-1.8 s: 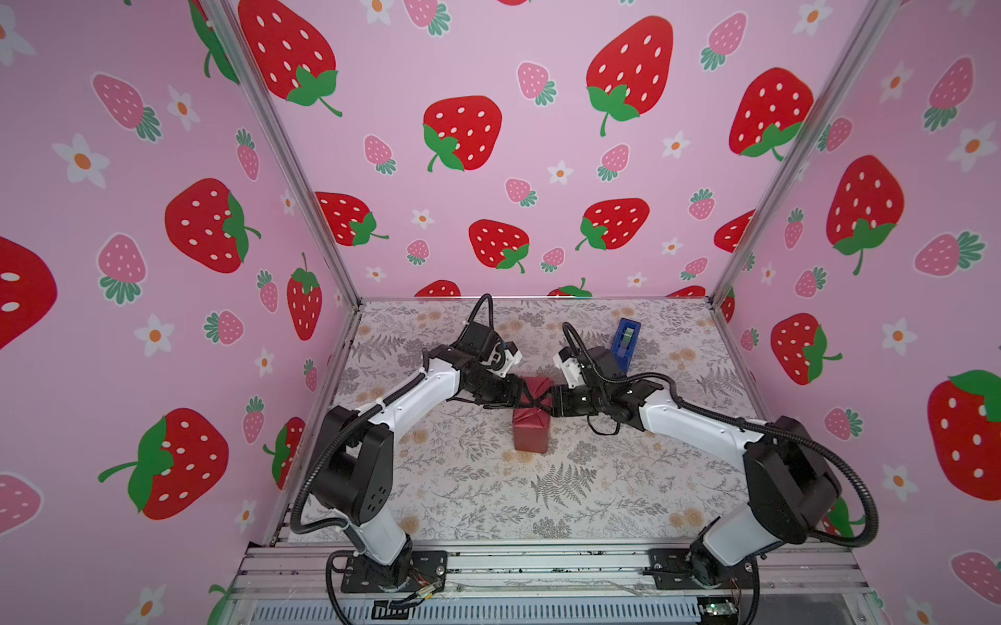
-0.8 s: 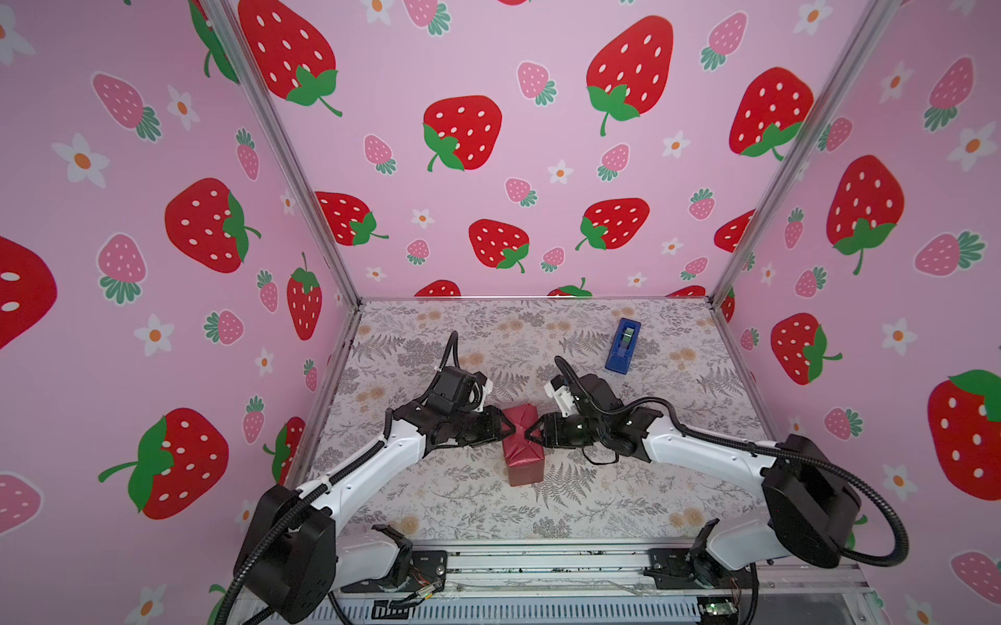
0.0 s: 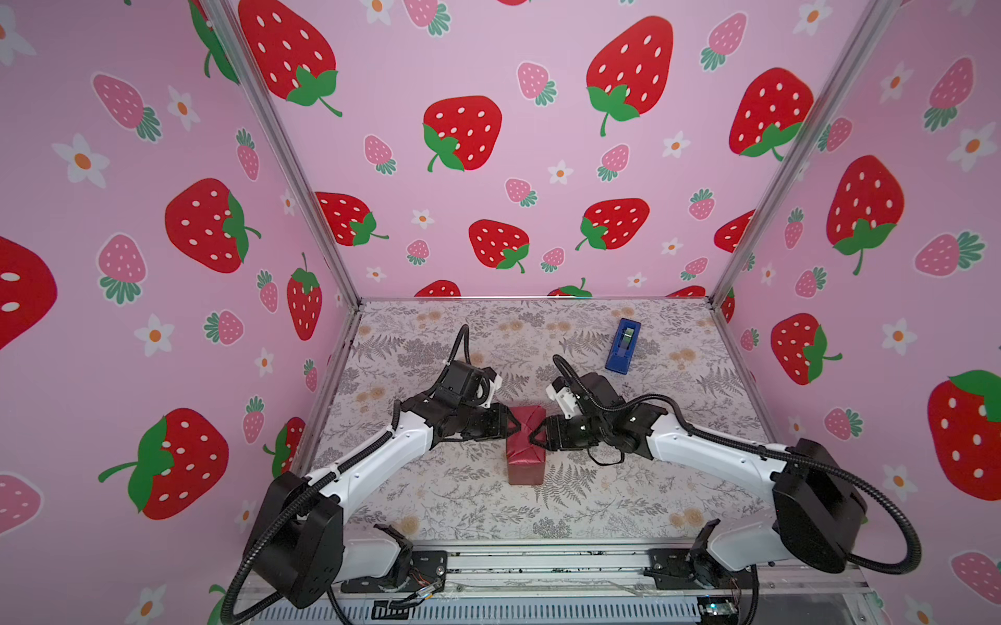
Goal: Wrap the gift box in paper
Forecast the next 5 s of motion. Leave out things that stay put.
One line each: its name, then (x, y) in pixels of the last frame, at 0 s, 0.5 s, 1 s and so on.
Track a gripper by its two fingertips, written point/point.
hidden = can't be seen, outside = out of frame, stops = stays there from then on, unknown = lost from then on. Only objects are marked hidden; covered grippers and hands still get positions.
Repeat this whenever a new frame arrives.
robot's right gripper: (531, 438)/(545, 440) (531, 439)/(544, 441) (568, 370)/(582, 376) (629, 354)/(636, 362) (623, 346)/(627, 353) (619, 346)/(620, 349) (619, 345)/(619, 345) (618, 347)/(618, 347) (609, 375)/(609, 375) (620, 401)/(620, 401) (599, 391)/(599, 391)

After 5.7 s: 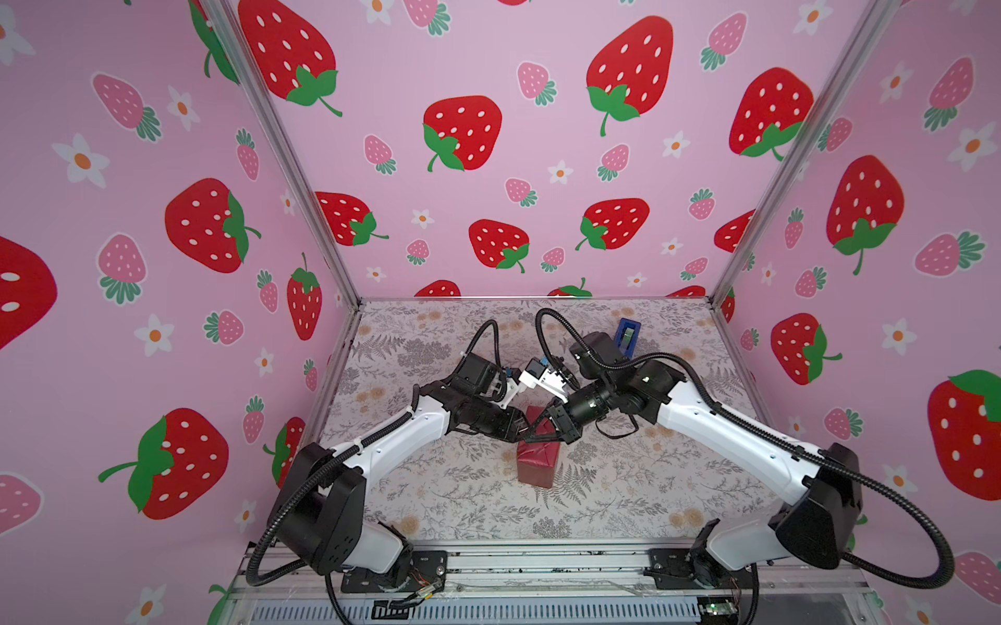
red wrapped gift box: (538, 447) (540, 447) (547, 447) (553, 449) stops
robot's left gripper: (523, 432)/(534, 435) (524, 432)/(534, 435) (537, 427)/(546, 433) (543, 428)/(551, 436) (545, 429)/(553, 437) (539, 424)/(549, 434) (538, 407)/(553, 417) (546, 422)/(560, 429) stops
robot's right gripper: (527, 436)/(527, 436) (536, 442)/(536, 442) (552, 451)/(552, 451) (562, 449)/(562, 449) (567, 456)/(567, 456) (569, 459)/(569, 459) (569, 460)/(569, 460) (569, 460)/(569, 460) (569, 460)/(569, 460) (568, 457)/(570, 459) (574, 464)/(574, 464)

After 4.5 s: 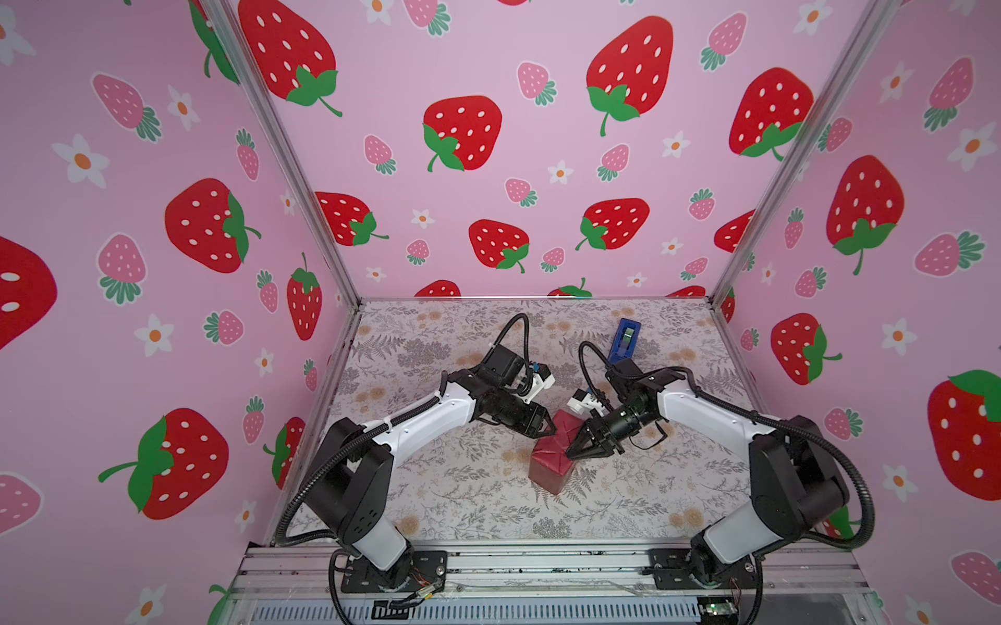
robot's right gripper: (568, 457)/(570, 459) (574, 464)/(574, 464) (577, 465)/(577, 465) (576, 467)/(576, 467) (587, 467)/(590, 468) (577, 462)/(577, 462) (576, 468)/(576, 468) (572, 460)/(572, 460) (569, 469)/(569, 469) (592, 460)/(592, 460) (611, 448)/(611, 448)

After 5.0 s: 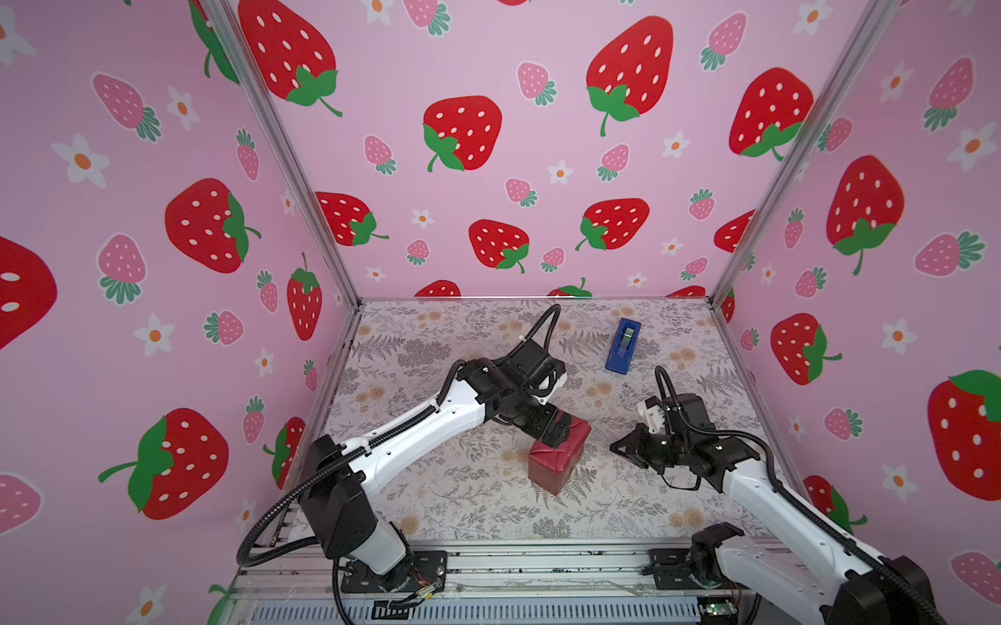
red wrapped gift box: (558, 452) (558, 452) (558, 452) (542, 415) (529, 386) (529, 387) (521, 394) stops
robot's left gripper: (532, 417)/(567, 436) (545, 438)/(579, 460) (545, 439)/(576, 458) (525, 402)/(551, 403) (510, 391)/(525, 378) (507, 397)/(521, 381) (492, 403)/(513, 388) (472, 397)/(498, 384) (415, 386)/(452, 381) (390, 394)/(427, 389) (400, 389)/(435, 387)
robot's right gripper: (611, 448)/(611, 448) (615, 446)/(615, 446) (615, 446)/(615, 446) (615, 444)/(615, 444) (616, 442)/(616, 442) (616, 442)/(616, 442) (616, 439)/(616, 439) (624, 401)/(656, 415) (658, 385)/(698, 391) (665, 378)/(704, 385) (666, 378)/(705, 384)

